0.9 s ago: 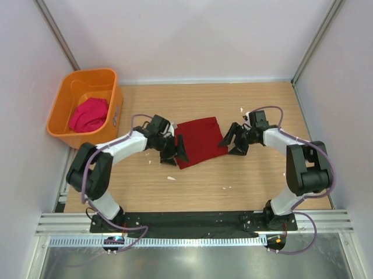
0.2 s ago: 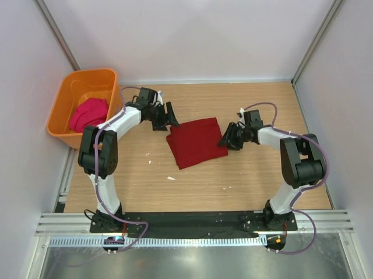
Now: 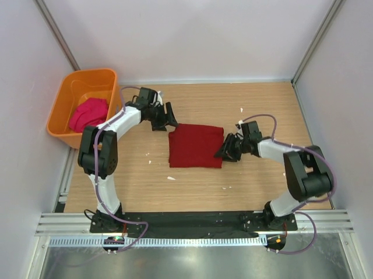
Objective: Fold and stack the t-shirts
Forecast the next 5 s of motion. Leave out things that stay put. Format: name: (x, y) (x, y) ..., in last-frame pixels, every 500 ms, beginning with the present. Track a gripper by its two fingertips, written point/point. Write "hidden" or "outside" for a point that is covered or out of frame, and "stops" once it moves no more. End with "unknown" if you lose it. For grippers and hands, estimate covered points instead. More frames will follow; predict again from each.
dark red folded t-shirt: (196, 146) (196, 148) (196, 148) (196, 146) (196, 143) (196, 145) (196, 146) (196, 146) (196, 146) (194, 146) (219, 134)
robot's left gripper: (167, 130)/(178, 126) (173, 123)/(183, 120) (180, 127)/(189, 126) (185, 127)/(185, 127) (179, 118)/(180, 118) (176, 125)/(176, 125) (169, 125)/(178, 122) (162, 146)/(173, 144) (166, 156)/(176, 153) (159, 144)/(170, 141) (148, 145)/(159, 142)
robot's right gripper: (215, 155)/(219, 158) (220, 134)/(229, 138) (219, 134)/(228, 137) (220, 134)/(220, 134) (221, 126)/(221, 126) (219, 127)/(219, 127) (218, 129)/(223, 131) (218, 133)/(231, 138) (213, 139)/(225, 144) (212, 140)/(218, 142) (225, 133)/(225, 133)

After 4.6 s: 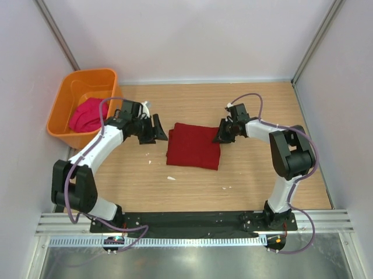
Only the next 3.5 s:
dark red folded t-shirt: (194, 146) (223, 132) (251, 117) (266, 105) (274, 98) stops
robot's left gripper: (156, 142)/(167, 139) (148, 146)/(159, 143) (150, 154)/(161, 151) (152, 156)/(162, 153) (154, 152)/(164, 149) (155, 152)/(164, 149) (154, 159)/(164, 155) (155, 183)/(159, 177)
robot's right gripper: (214, 142)/(215, 142) (228, 130)/(229, 130) (269, 108)/(269, 108) (282, 95)/(282, 95) (289, 92)/(289, 92) (286, 91)/(303, 89) (241, 102)/(261, 104) (236, 161)/(249, 172)

